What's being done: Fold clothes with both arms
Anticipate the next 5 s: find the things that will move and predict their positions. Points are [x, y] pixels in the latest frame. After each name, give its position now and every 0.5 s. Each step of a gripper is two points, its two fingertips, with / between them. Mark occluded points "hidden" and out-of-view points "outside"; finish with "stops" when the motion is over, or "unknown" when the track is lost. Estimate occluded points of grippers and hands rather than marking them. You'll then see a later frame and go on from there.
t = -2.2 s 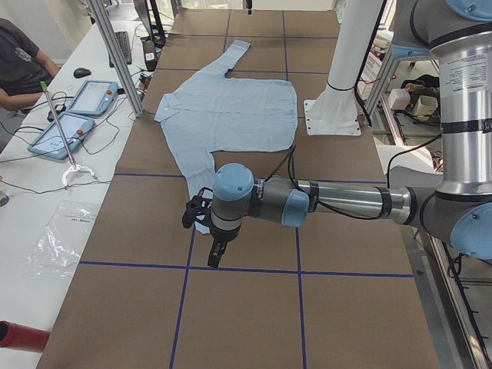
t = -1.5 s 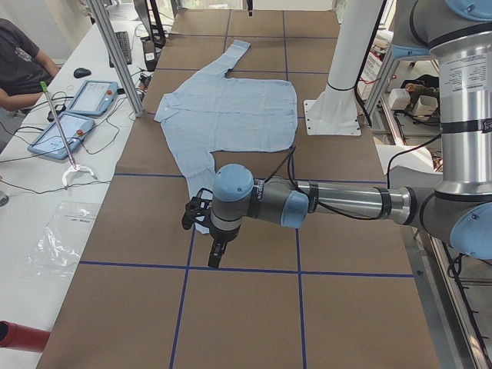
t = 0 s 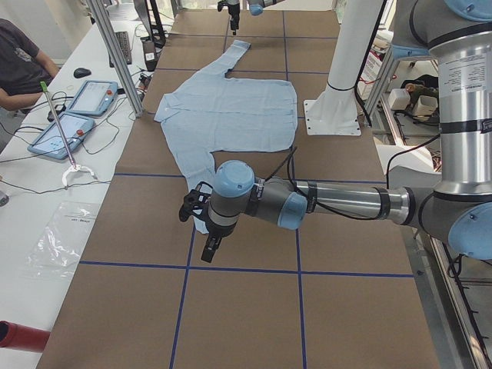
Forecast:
robot's left gripper: [208, 258]/[219, 232] [207, 256]/[218, 231] [206, 256]/[218, 231] [206, 255]/[218, 230] [206, 255]/[218, 230] [206, 255]/[218, 230] [205, 254]/[217, 229] [204, 253]/[217, 228] [203, 252]/[216, 228] [202, 251]/[215, 227] [199, 246]/[212, 223]
robot's right gripper: [235, 36]/[237, 30] [234, 40]/[237, 35] [234, 43]/[237, 38] [235, 43]/[238, 39] [236, 43]/[238, 40] [236, 42]/[236, 42] [233, 38]/[233, 38] [229, 57]/[229, 57] [213, 89]/[213, 89] [208, 107]/[208, 107] [207, 112]/[209, 110]

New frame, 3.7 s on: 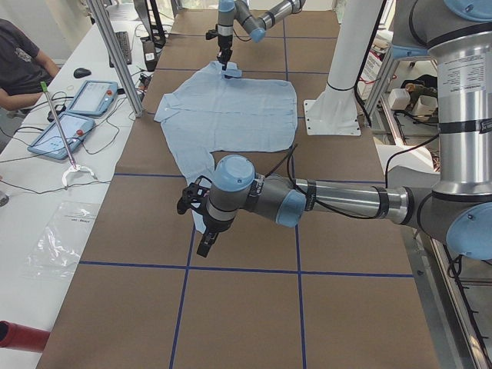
robot's left gripper: [204, 252]/[217, 228] [203, 252]/[216, 227] [202, 251]/[215, 227] [197, 243]/[209, 220] [195, 234]/[202, 212] [198, 232]/[202, 214] [202, 231]/[206, 217] [202, 233]/[206, 219] [201, 234]/[204, 221] [201, 234]/[203, 224] [202, 226]/[202, 226]
robot's right gripper: [224, 70]/[224, 70] [209, 98]/[209, 98] [208, 109]/[208, 109] [205, 113]/[212, 111] [205, 107]/[217, 103] [210, 99]/[222, 95] stops

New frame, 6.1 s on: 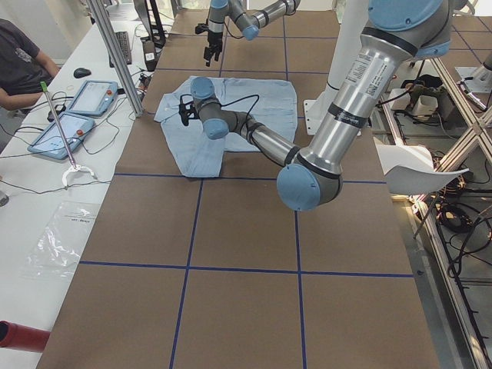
robot's left gripper: [210, 126]/[210, 126] [216, 88]/[216, 88] [222, 77]/[222, 76] [226, 75]/[224, 68] [234, 92]/[232, 80] [225, 113]/[226, 101] [223, 119]/[224, 108] [224, 120]/[224, 108] [224, 121]/[224, 109] [223, 122]/[224, 110] [237, 132]/[236, 120]
robot's right gripper: [208, 66]/[216, 61] [208, 56]/[214, 50] [209, 54]/[214, 48] [210, 55]/[216, 49] [228, 68]/[235, 63] [267, 85]/[274, 78] [283, 89]/[289, 81] [284, 87]/[288, 81] [287, 82]/[288, 81] stops

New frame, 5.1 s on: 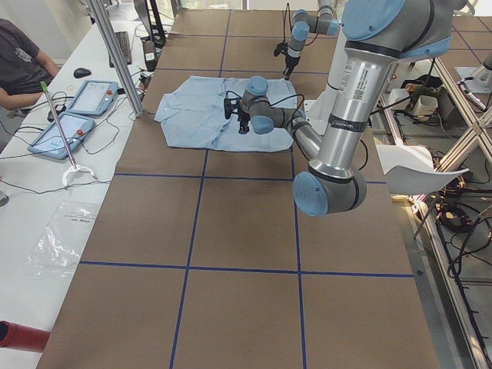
robot's left gripper: [240, 132]/[239, 121] [276, 135]/[273, 126] [289, 147]/[285, 139] [290, 150]/[286, 143] [290, 150]/[287, 144] [288, 147]/[287, 147] [289, 142]/[289, 142] [304, 130]/[304, 130] [303, 117]/[303, 117] [275, 110]/[275, 109] [249, 111]/[249, 111]
robot's right gripper: [286, 80]/[286, 80] [287, 79]/[287, 79] [287, 79]/[287, 79] [287, 79]/[287, 78] [287, 78]/[287, 78] [287, 78]/[287, 78] [288, 77]/[288, 76] [295, 71]/[295, 71] [293, 67]/[293, 67] [272, 58]/[272, 57] [255, 54]/[255, 54]

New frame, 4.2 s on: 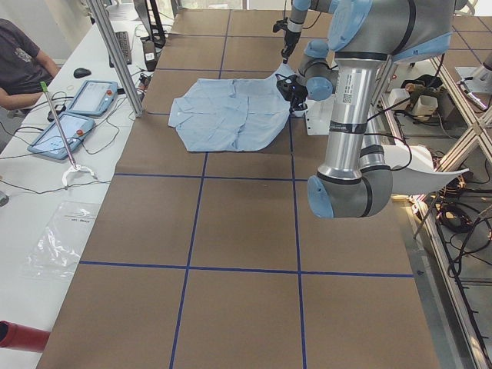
light blue shirt: [233, 113] [226, 113] [220, 114] [216, 114] [213, 115] stops
robot's left gripper: [290, 112]/[290, 112] [263, 109]/[263, 109] [236, 114]/[236, 114] [203, 131]/[203, 131] [189, 138]/[189, 138] [186, 143]/[186, 143] [185, 146]/[185, 146] [185, 146]/[185, 146] [185, 147]/[184, 142] stops
robot's right gripper: [284, 63]/[284, 63] [264, 53]/[265, 53] [244, 57]/[245, 56] [224, 62]/[224, 62] [208, 69]/[208, 69] [203, 73]/[203, 73] [201, 74]/[202, 74] [202, 75]/[202, 74] [200, 75]/[206, 71] [221, 75]/[231, 69] [232, 78]/[243, 74]

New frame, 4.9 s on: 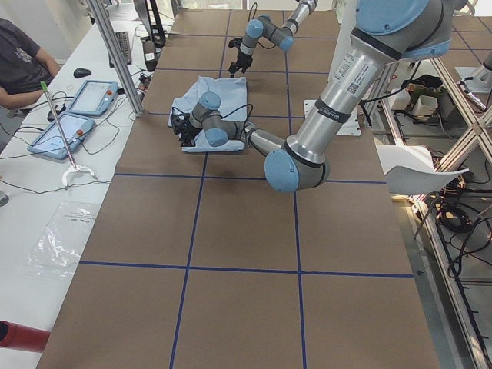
light blue shirt: [211, 115] [211, 115] [211, 115] [211, 115] [233, 105] [253, 98] [269, 95] stops
robot's left gripper: [182, 146]/[181, 141] [182, 146]/[181, 141] [182, 146]/[181, 141] [182, 146]/[181, 142] [183, 136]/[182, 132] [198, 121]/[197, 116] [217, 114]/[214, 108] [241, 122]/[237, 115] [255, 133]/[250, 125] [260, 132]/[255, 125] [256, 130]/[256, 129]
robot's right gripper: [232, 77]/[242, 73] [236, 80]/[245, 77] [240, 81]/[245, 79] [245, 79]/[245, 79] [264, 71]/[264, 71] [305, 72]/[305, 72] [326, 73]/[328, 69] [289, 74]/[298, 67] [248, 66]/[258, 62] [240, 62]/[250, 58] [239, 61]/[249, 57]

